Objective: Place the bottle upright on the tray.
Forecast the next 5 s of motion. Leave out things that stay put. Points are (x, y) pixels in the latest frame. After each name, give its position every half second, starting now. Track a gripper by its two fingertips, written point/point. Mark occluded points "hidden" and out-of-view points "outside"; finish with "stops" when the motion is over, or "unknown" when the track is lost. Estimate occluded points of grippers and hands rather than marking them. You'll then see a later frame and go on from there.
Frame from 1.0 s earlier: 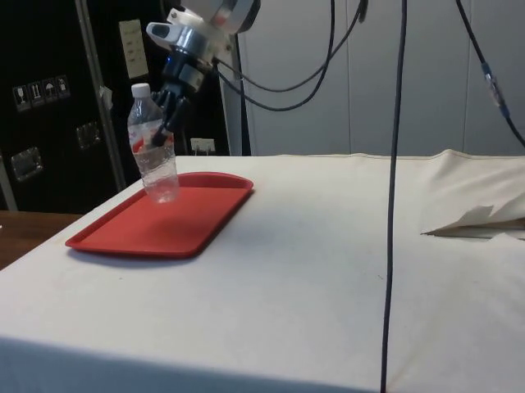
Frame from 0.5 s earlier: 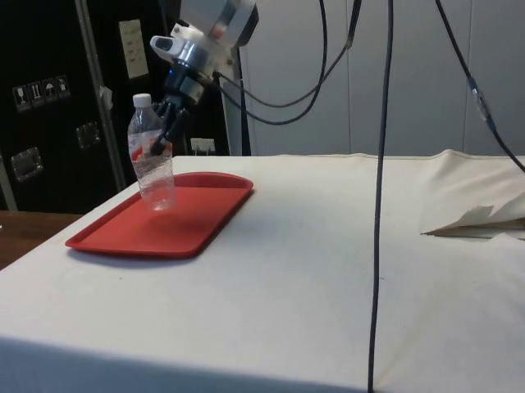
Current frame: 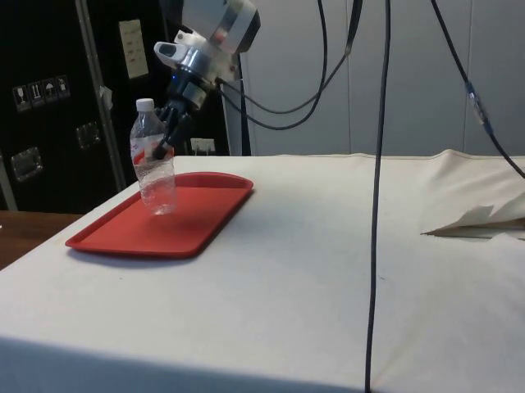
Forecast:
robot gripper: (157, 157)/(147, 150) (157, 159)/(148, 152) (158, 161)/(148, 154) (159, 162)/(149, 155) (160, 163)/(149, 155) (160, 163)/(149, 156) (160, 164)/(149, 157) (165, 165)/(145, 153) (169, 164)/(144, 150) (171, 156)/(145, 142) (171, 146)/(146, 132)

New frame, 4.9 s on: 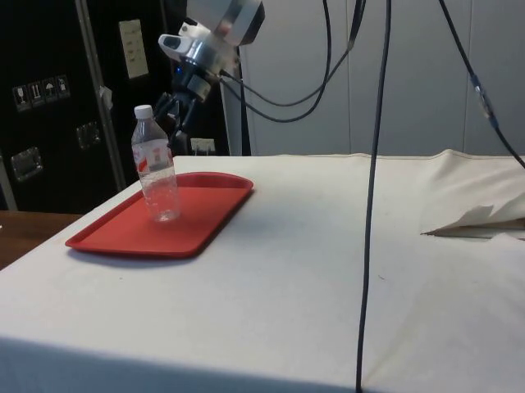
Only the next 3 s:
robot gripper: (171, 149)/(146, 134) (171, 136)/(146, 122) (170, 127)/(146, 114) (170, 119)/(145, 107) (170, 111)/(145, 99) (170, 103)/(143, 91) (170, 97)/(143, 84)

